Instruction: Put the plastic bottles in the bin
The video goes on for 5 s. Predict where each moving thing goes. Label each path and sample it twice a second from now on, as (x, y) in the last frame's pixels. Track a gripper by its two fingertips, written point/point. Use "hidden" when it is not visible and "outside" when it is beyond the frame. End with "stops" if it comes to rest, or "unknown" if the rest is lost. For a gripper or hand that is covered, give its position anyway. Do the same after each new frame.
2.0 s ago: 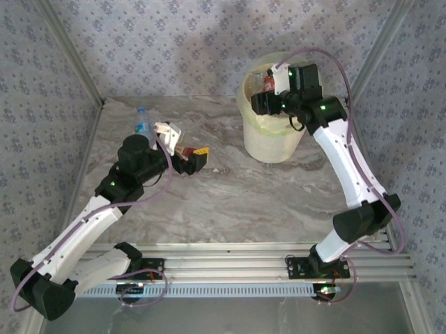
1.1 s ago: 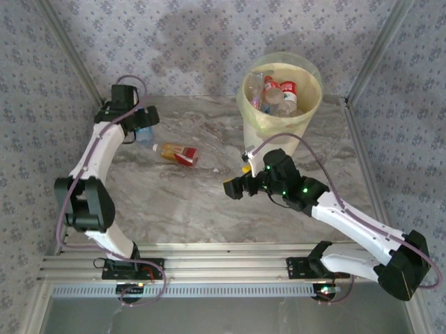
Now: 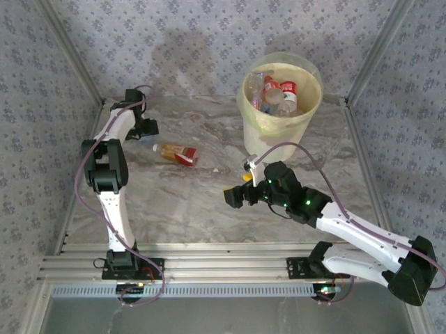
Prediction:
clear water bottle with blue label: (144, 128) (144, 128) (152, 124) (192, 108) (222, 117) (231, 117) (240, 117) (268, 101) (288, 82) (297, 77) (305, 80)
robot's left gripper: (135, 137)/(153, 133) (137, 140)/(152, 137) (141, 129)/(155, 125) (184, 129)/(197, 129) (210, 137)/(223, 142) (215, 138)/(228, 144) (213, 137)/(231, 148) (207, 134)/(224, 151) stops
robot's right gripper: (224, 190)/(243, 178) (225, 190)/(244, 178) (225, 183)/(245, 177) (229, 132)/(245, 140) (221, 121)/(236, 130) (217, 123)/(231, 130) (220, 126)/(231, 131) (259, 109)/(273, 109) (279, 90)/(297, 88) (293, 79)/(311, 76) (297, 84)/(322, 83)

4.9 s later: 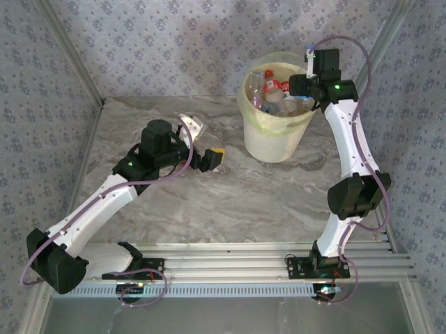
bottle with orange and red label: (183, 155) (183, 155) (183, 155) (183, 155) (183, 155) (184, 155) (189, 154) (202, 154) (218, 153) (222, 154) (232, 141)
robot's left gripper: (205, 134)/(223, 151) (197, 133)/(219, 147) (165, 149)/(191, 145) (155, 162)/(174, 146) (163, 159)/(177, 142) (166, 157)/(180, 141) (172, 150)/(181, 140) (190, 146)/(199, 138) (209, 146)/(215, 139) (217, 147)/(222, 141) (213, 141)/(221, 132)
robot's right gripper: (296, 84)/(319, 82) (299, 87)/(326, 87) (276, 131)/(300, 127) (247, 172)/(267, 162) (239, 186)/(258, 174) (239, 188)/(258, 175) (237, 188)/(257, 177) (223, 180)/(244, 176) (219, 169)/(237, 169) (220, 166)/(233, 166) (228, 160)/(240, 159)

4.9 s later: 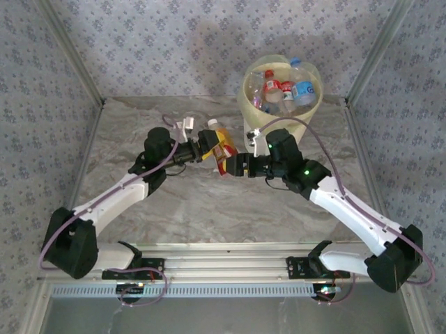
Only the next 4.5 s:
bottle with orange and red label: (224, 151) (263, 103) (284, 81) (287, 84) (289, 88) stops
robot's left gripper: (216, 146)/(223, 137) (192, 129)/(205, 139) (177, 143)/(195, 159) (174, 147)/(194, 161) (166, 150)/(189, 160) (147, 154)/(174, 158) (131, 165)/(158, 165) (126, 164)/(151, 161) (123, 167)/(146, 163) (127, 161)/(151, 159)
robot's right gripper: (224, 164)/(236, 163) (259, 125)/(275, 121) (280, 101)/(298, 98) (282, 95)/(305, 89) (280, 98)/(309, 92) (293, 135)/(324, 132) (301, 170)/(327, 172) (301, 162)/(326, 164) (303, 157)/(328, 160) (302, 157)/(326, 160)

